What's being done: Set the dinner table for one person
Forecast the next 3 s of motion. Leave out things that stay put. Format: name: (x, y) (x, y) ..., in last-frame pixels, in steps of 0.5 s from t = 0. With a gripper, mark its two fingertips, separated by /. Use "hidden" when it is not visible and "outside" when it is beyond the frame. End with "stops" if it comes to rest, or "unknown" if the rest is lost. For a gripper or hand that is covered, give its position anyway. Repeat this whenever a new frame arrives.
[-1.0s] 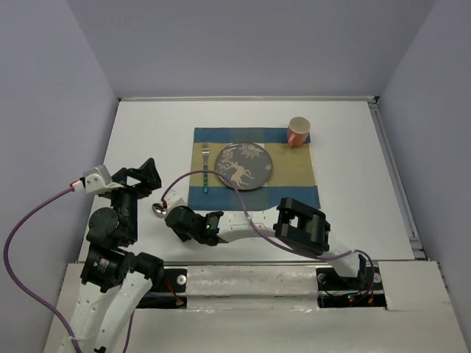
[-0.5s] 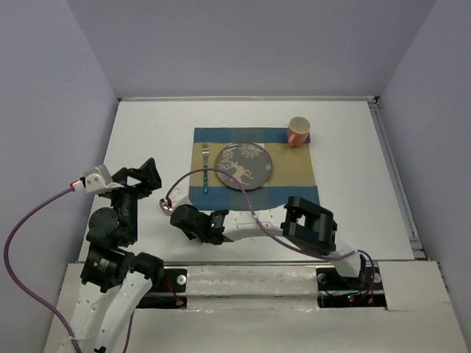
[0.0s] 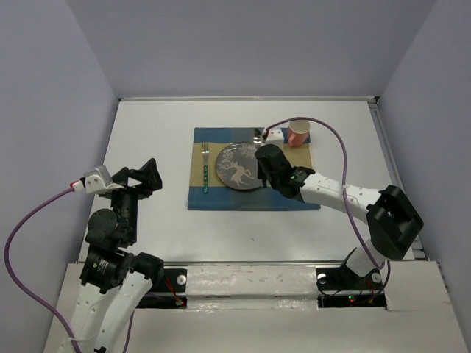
spoon with green handle: (261, 158) (279, 159) (281, 161) stops
robot's left gripper: (127, 166)/(153, 158) (130, 165)/(156, 158) (131, 165)/(157, 158) (131, 165)/(157, 158) (132, 165)/(158, 159) (136, 163)/(162, 159) (146, 157)/(172, 159)
robot's right gripper: (261, 164)/(261, 164) (284, 163)/(284, 163) (282, 165)/(282, 165) (283, 168)/(283, 168) (275, 164)/(288, 164) (287, 156)/(309, 157) (354, 174)/(371, 173)

